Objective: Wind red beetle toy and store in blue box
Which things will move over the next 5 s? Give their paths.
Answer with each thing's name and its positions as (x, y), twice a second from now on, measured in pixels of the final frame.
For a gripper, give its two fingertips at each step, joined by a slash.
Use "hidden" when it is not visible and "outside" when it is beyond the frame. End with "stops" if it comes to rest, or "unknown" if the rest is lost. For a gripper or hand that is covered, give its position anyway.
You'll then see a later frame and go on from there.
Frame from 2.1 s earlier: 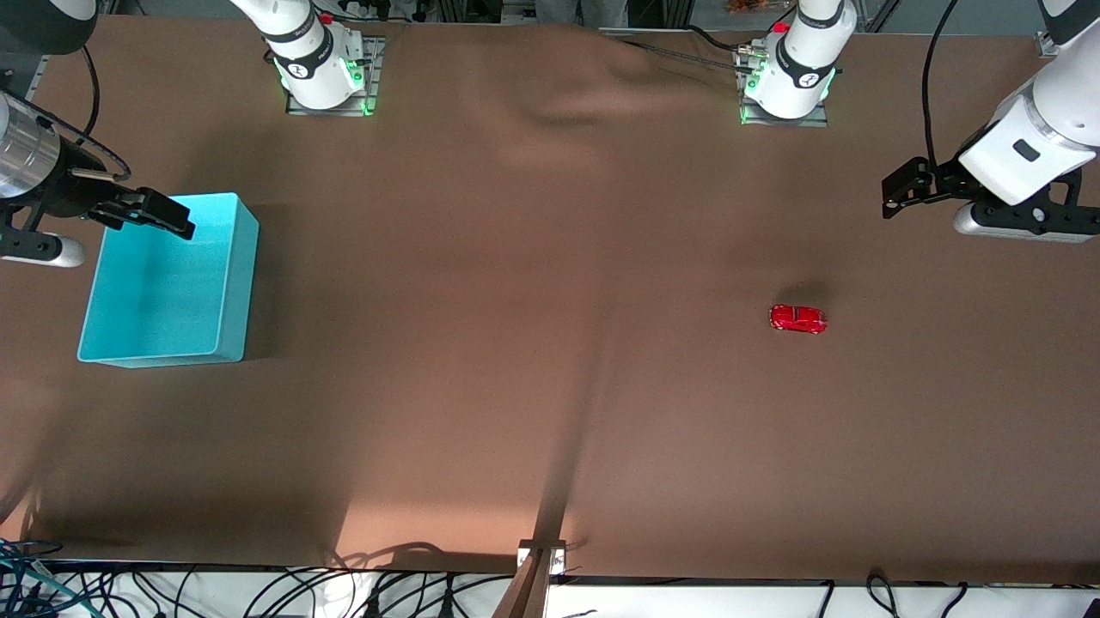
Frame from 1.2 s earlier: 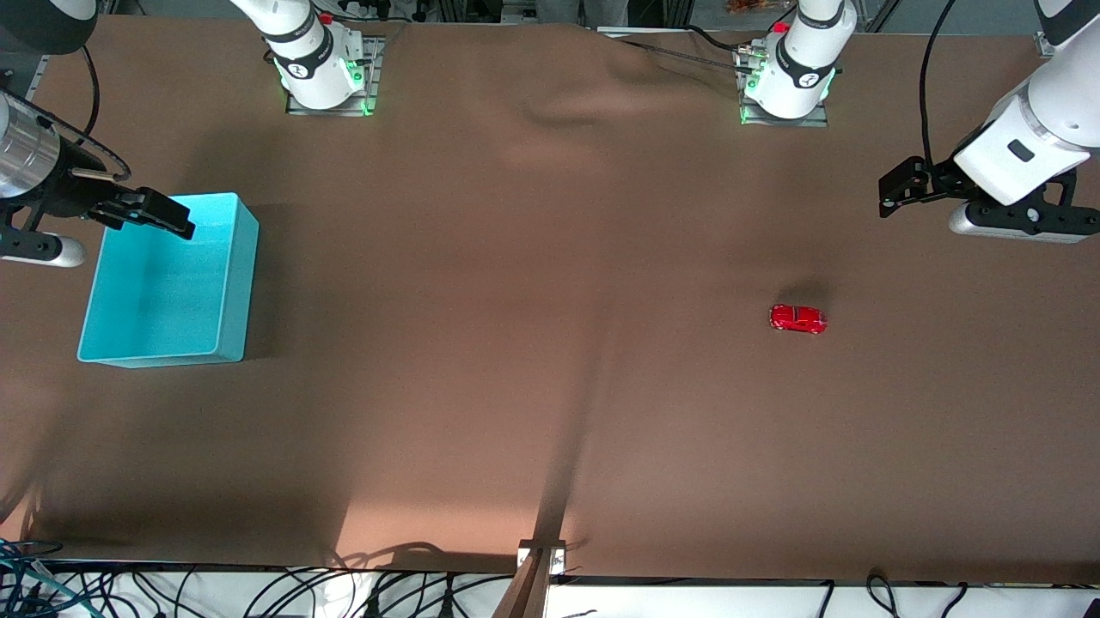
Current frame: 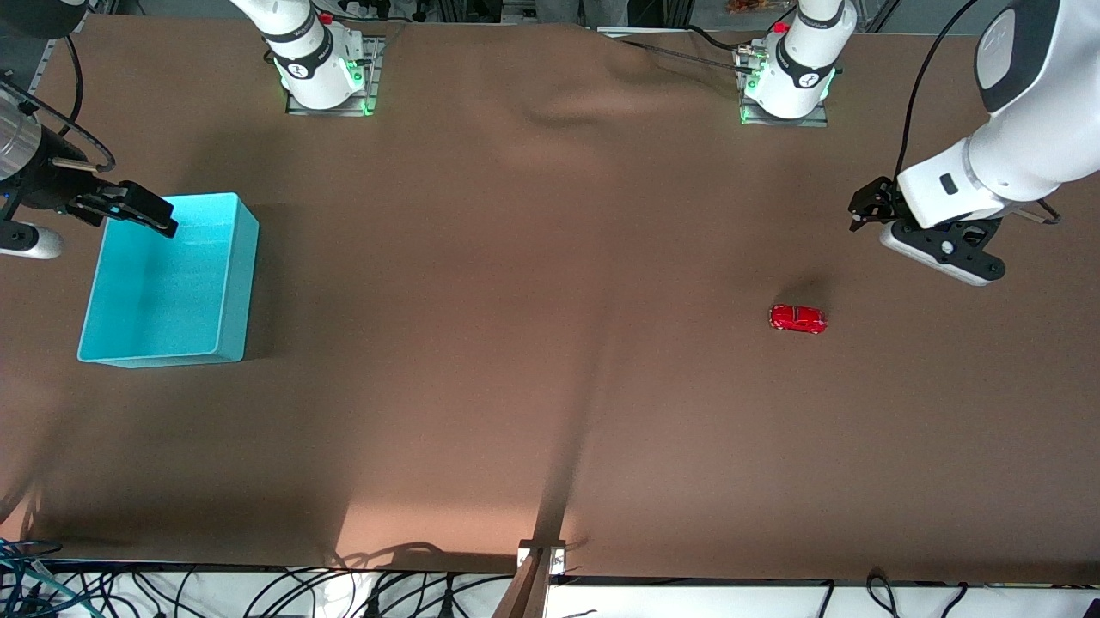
red beetle toy car: (797, 319) (797, 319) (797, 319) (797, 319) (797, 319) (796, 319) (802, 318) (834, 319) (855, 319) (825, 317) (688, 306)
robot's left gripper: (852, 227)/(906, 257) (829, 244)/(860, 289) (816, 270)/(828, 314) (807, 293)/(813, 335) (798, 293)/(802, 333) (796, 305)/(798, 324) (802, 305)/(804, 325) (843, 308)/(844, 328) (857, 310)/(859, 329) (855, 301)/(858, 338) (862, 300)/(867, 340)

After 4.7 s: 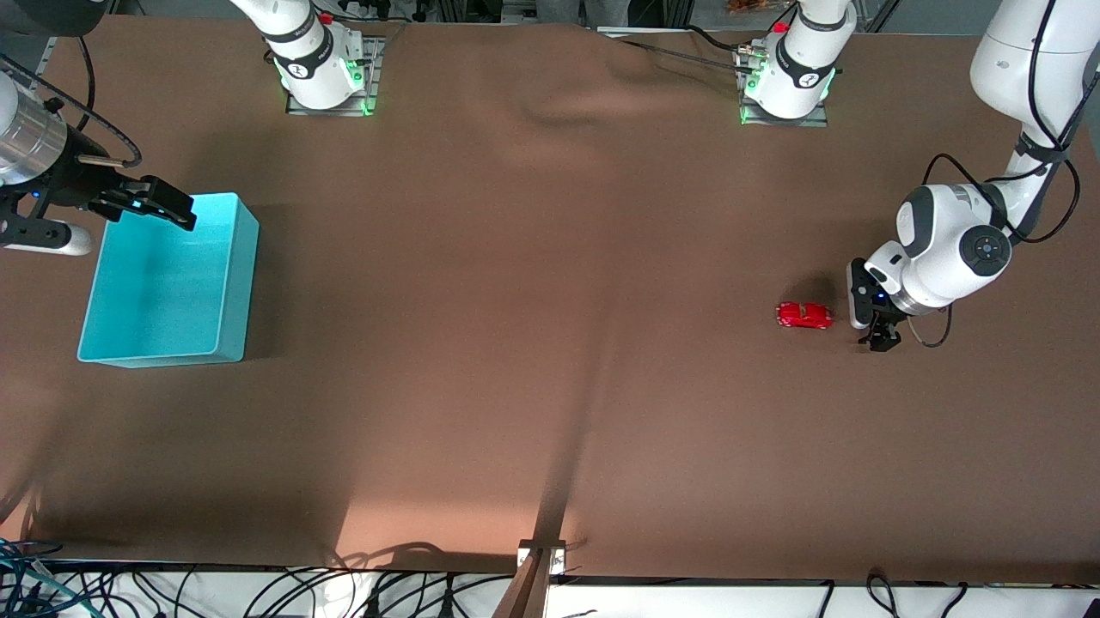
red beetle toy car: (803, 316) (611, 299) (433, 284) (318, 277) (287, 275) (287, 275) (287, 275) (287, 275) (286, 277) (285, 281) (255, 281)
robot's left gripper: (856, 300)/(860, 340) (872, 312)/(879, 353) (914, 335)/(930, 380) (918, 331)/(946, 376) (907, 308)/(950, 351) (902, 283)/(954, 316) (908, 247)/(966, 267) (906, 216)/(971, 233) (928, 185)/(997, 201) stops
robot's right gripper: (122, 216)/(189, 223) (122, 216)/(189, 223) (122, 216)/(189, 223) (124, 216)/(190, 223) (156, 221)/(219, 225) (199, 249)/(247, 223) (243, 269)/(269, 227) (262, 286)/(279, 245) (281, 295)/(293, 259) (284, 289)/(292, 268) (251, 295)/(258, 269)

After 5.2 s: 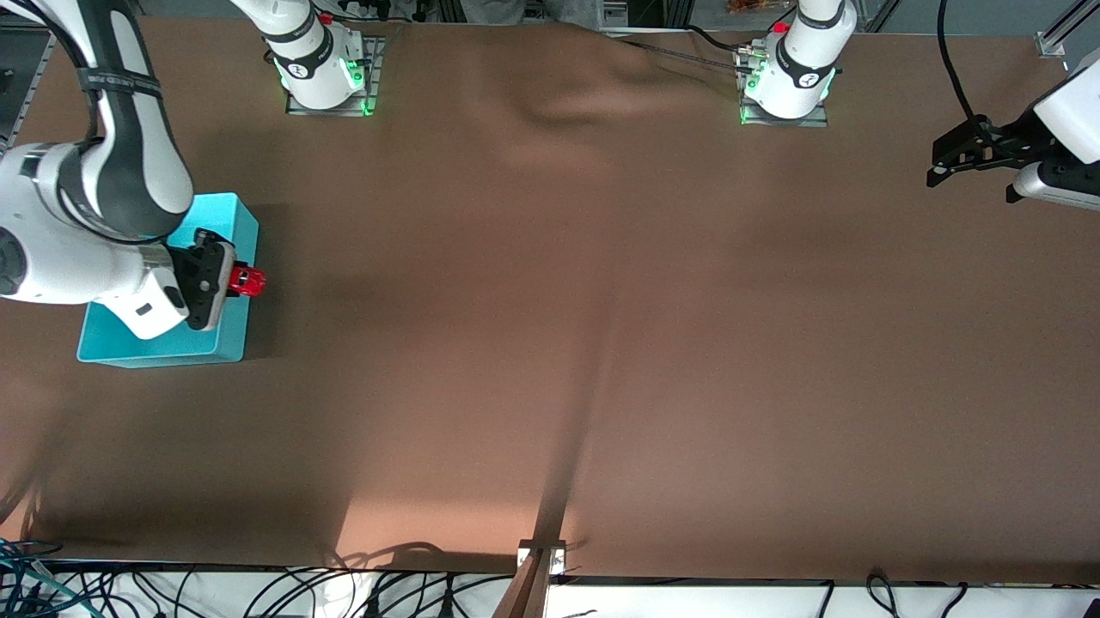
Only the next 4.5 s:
red beetle toy car: (236, 280) (143, 251) (162, 235) (184, 240) (197, 243) stops
robot's right gripper: (211, 286)/(217, 259) (147, 258)/(150, 231) (174, 247)/(176, 224) (191, 253)/(193, 230) (194, 262)/(198, 225) (179, 290)/(185, 243) (123, 276)/(145, 226) (75, 236)/(125, 209) (84, 199)/(145, 192) (108, 182)/(173, 174)

